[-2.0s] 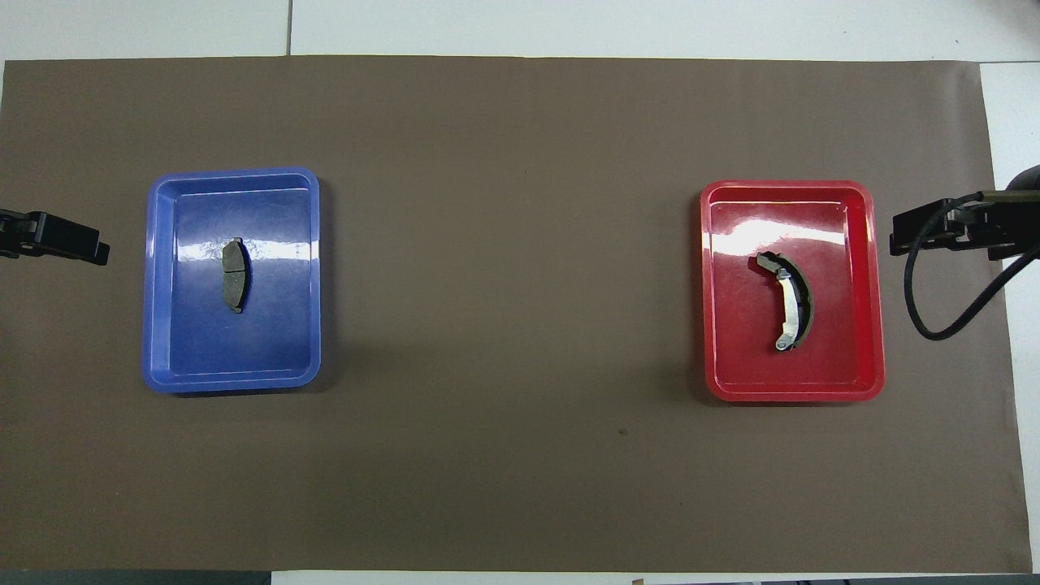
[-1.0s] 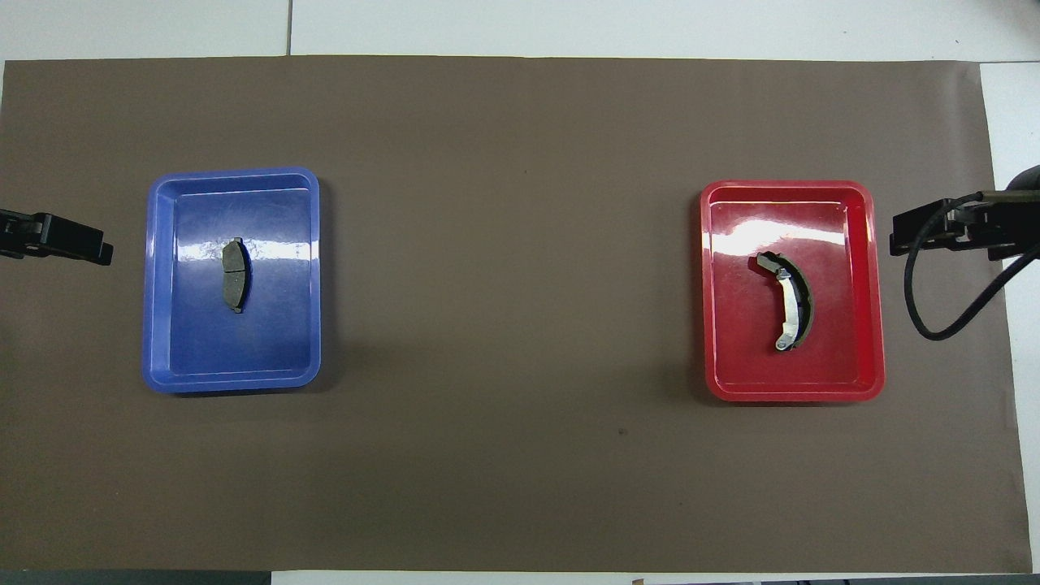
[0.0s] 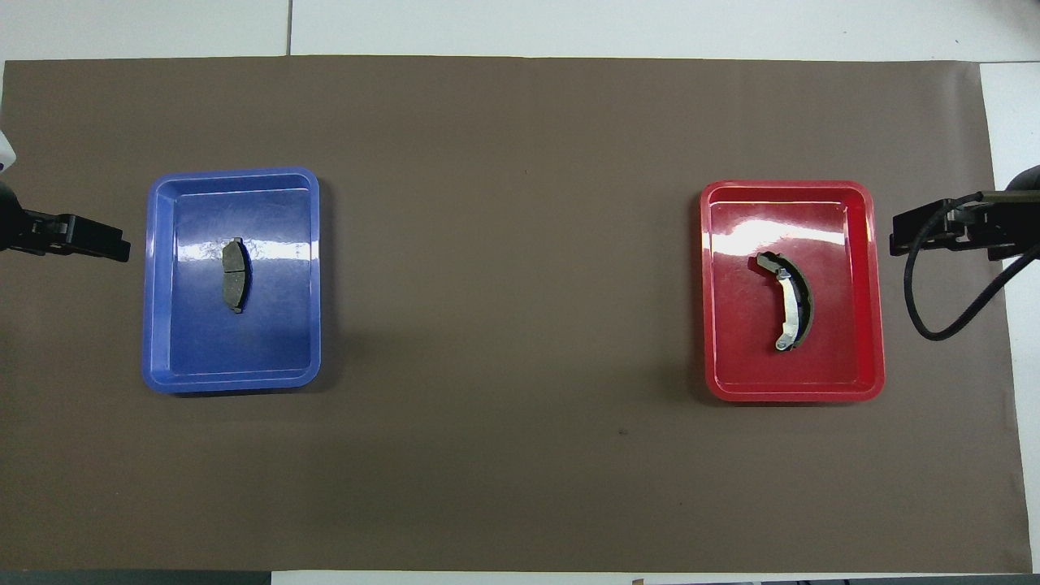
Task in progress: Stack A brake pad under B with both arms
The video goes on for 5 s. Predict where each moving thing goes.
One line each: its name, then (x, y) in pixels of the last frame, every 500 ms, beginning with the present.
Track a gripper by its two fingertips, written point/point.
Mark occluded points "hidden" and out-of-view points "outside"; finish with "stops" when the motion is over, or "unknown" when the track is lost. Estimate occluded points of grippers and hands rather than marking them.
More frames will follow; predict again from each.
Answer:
small grey brake pad: (236, 275) (236, 275) (236, 275) (236, 275) (231, 273) (269, 246) (428, 250) (468, 267) stops
curved black and silver brake shoe: (788, 299) (788, 299) (788, 299) (788, 299) (788, 299) (788, 299) (788, 299) (785, 299) (776, 280) (706, 258) (587, 243)
left gripper: (128, 252)/(119, 249) (198, 261)/(187, 259) (244, 281)/(225, 280) (271, 283)/(232, 283) (244, 276)/(220, 274) (287, 242)/(258, 240) (452, 248)/(419, 248) (499, 268)/(460, 267) (471, 253)/(437, 254) (309, 227)/(286, 225) (148, 249)/(136, 244)
right gripper: (890, 245)/(895, 232) (890, 245)/(895, 232) (884, 247)/(889, 234) (844, 249)/(849, 237) (760, 263)/(779, 260) (763, 294)/(799, 291) (759, 303)/(803, 299) (771, 300)/(804, 298) (762, 275)/(793, 274) (687, 249)/(720, 248) (562, 233)/(599, 235)

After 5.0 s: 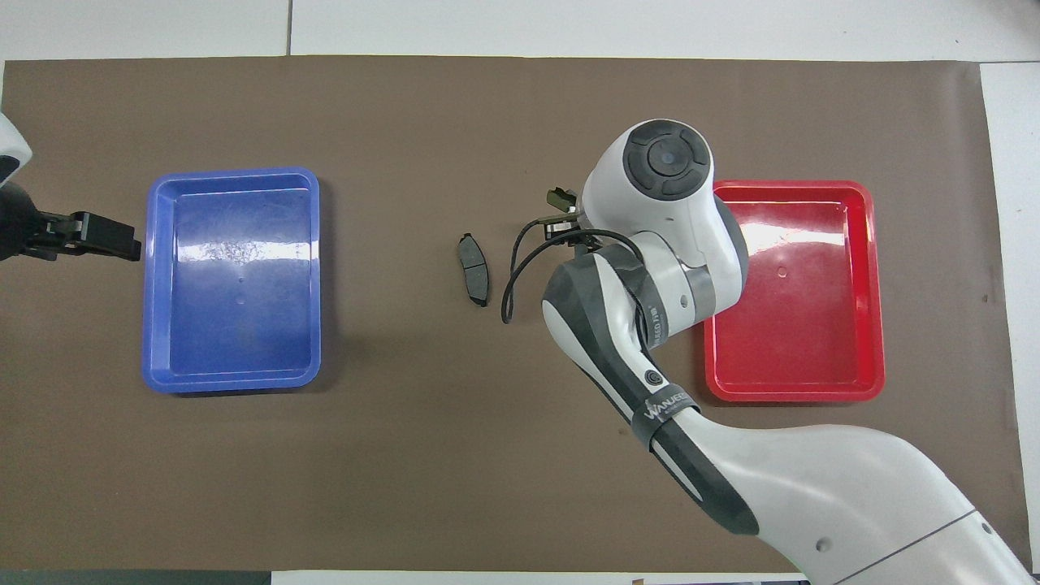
curved black and silver brake shoe: (582, 242) (508, 262) (482, 265) (478, 265) stops
left gripper: (140, 250)/(128, 245) (94, 260)/(83, 254) (87, 265)/(76, 259) stops
right gripper: (556, 232)/(593, 234) (485, 257)/(519, 257) (463, 260)/(495, 260) (458, 260)/(491, 260) (452, 263)/(486, 263) (456, 258)/(489, 258) (451, 256)/(488, 256) (442, 254)/(489, 255) (539, 173)/(576, 171) (706, 143)/(736, 140) (843, 180)/(862, 168)

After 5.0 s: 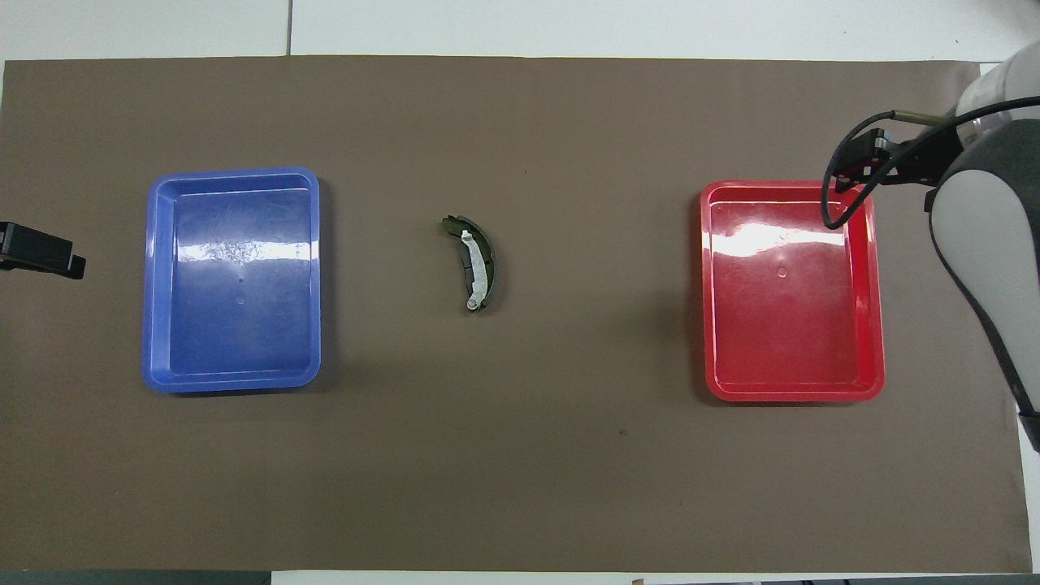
right gripper: (835, 175)/(855, 164) (921, 227)/(929, 210) (911, 244)/(919, 229) (908, 247)/(915, 232) (913, 250)/(921, 236) (916, 252)/(924, 237) stops

